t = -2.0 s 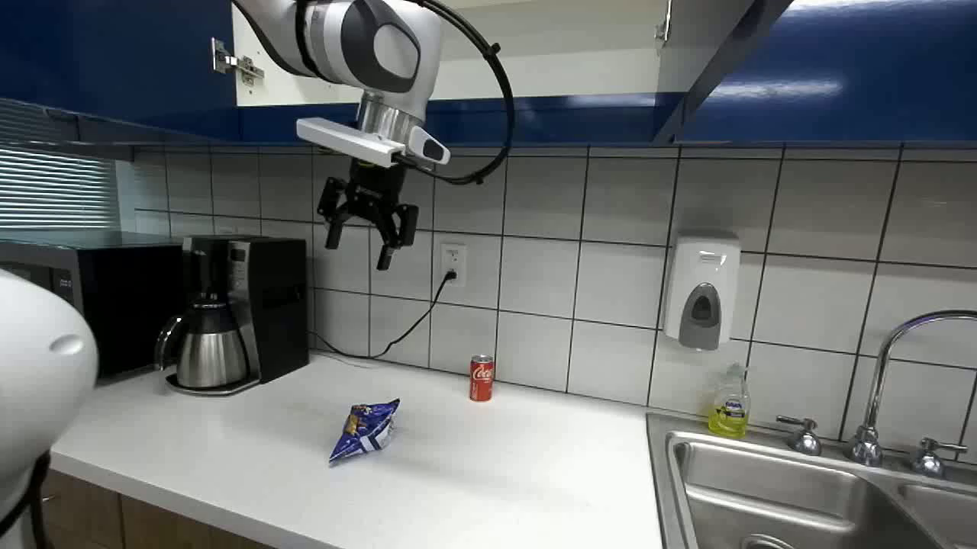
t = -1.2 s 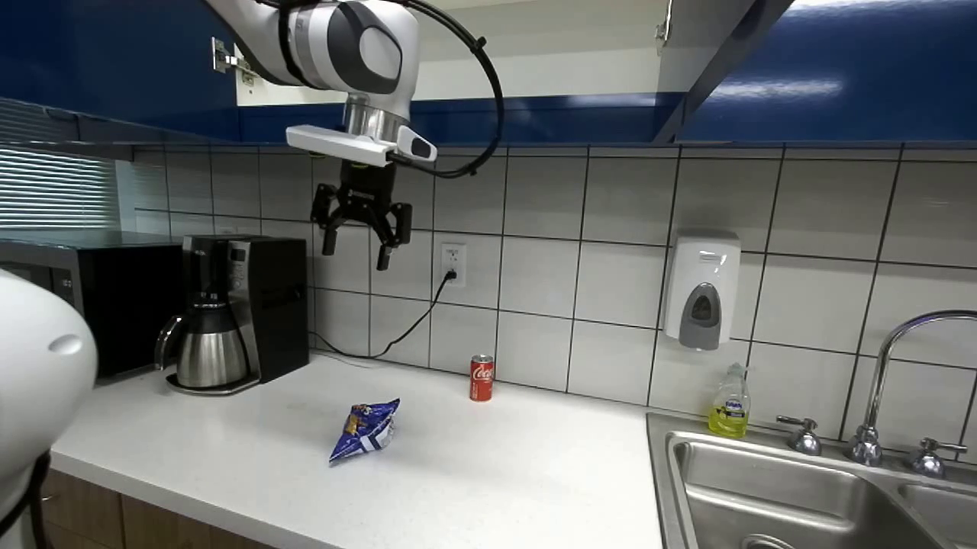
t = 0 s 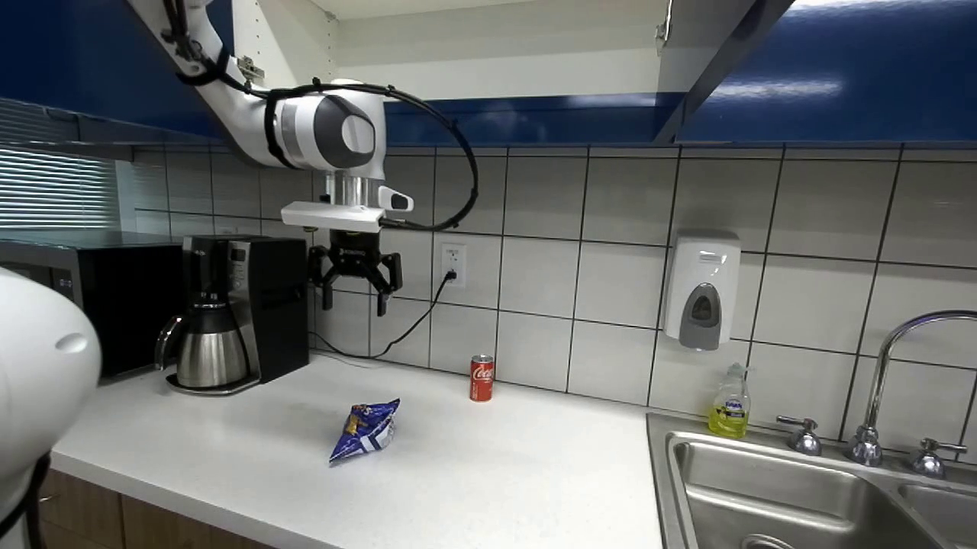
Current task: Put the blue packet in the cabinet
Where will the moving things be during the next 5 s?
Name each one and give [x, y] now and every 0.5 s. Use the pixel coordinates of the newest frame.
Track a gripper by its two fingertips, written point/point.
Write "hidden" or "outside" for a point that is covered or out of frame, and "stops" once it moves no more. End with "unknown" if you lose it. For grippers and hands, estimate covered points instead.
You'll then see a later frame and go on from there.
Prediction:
gripper: [381, 314]/[330, 310] [386, 350]/[337, 348] [375, 377]/[326, 377] [377, 397]/[327, 399] [379, 406]/[330, 409] [382, 412]/[333, 417] [380, 411]/[332, 418] [379, 412]/[332, 421] [380, 413]/[333, 423] [372, 422]/[348, 427] [361, 425]/[360, 425]

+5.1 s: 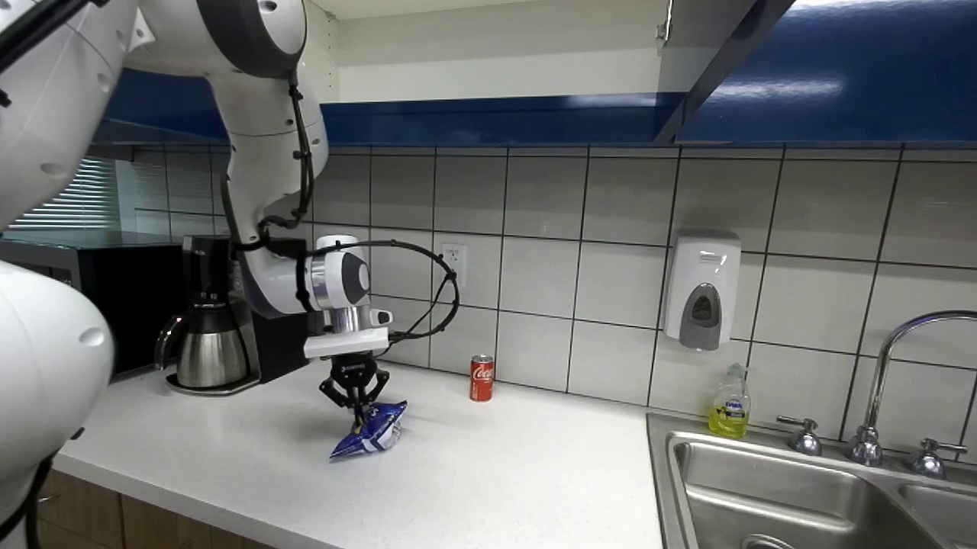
blue snack packet: [371, 430] [362, 424] [356, 410] [351, 392] [346, 374] [346, 334] [344, 248] [339, 150] [334, 73] [353, 49] [375, 51]
gripper: [361, 424]/[361, 424] [357, 420]/[357, 420] [343, 395]/[342, 395] [343, 376]/[343, 375] [339, 360]/[339, 360] [341, 321]/[340, 321] [336, 237]/[336, 237] [330, 136]/[330, 135] [324, 57]/[324, 57] [342, 34]/[342, 34] [366, 34]/[366, 34]

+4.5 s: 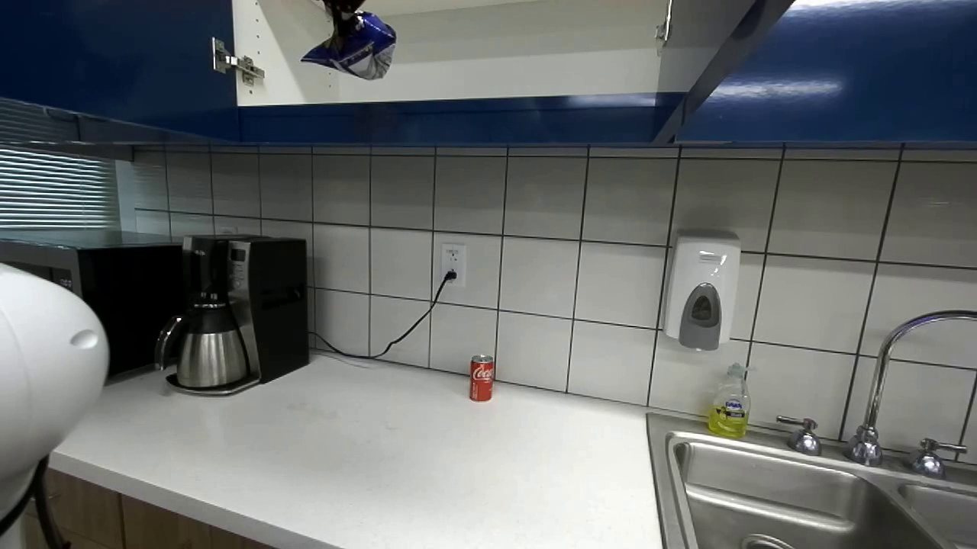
blue snack packet: [354, 47] [376, 51] [398, 57] [416, 73] [426, 85] [430, 92] stops
gripper: [344, 34]/[344, 34] [368, 34]/[367, 34] [391, 45]/[390, 45] [412, 65]/[412, 65] [421, 79]/[421, 79] [424, 89]/[424, 89] [434, 90]/[418, 83] [445, 81]/[411, 67] [450, 63]/[414, 51] [441, 49]/[401, 42] [420, 57]/[377, 49]

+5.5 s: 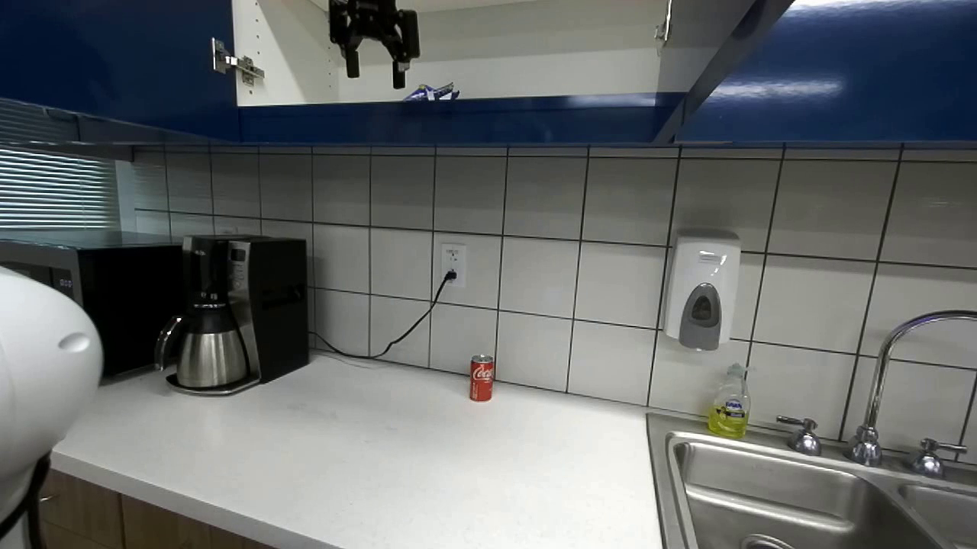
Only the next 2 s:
gripper: [401, 87]/[357, 78] [388, 134]/[343, 125] [394, 184]/[345, 180] [383, 229]/[332, 224] [378, 250]/[326, 246]

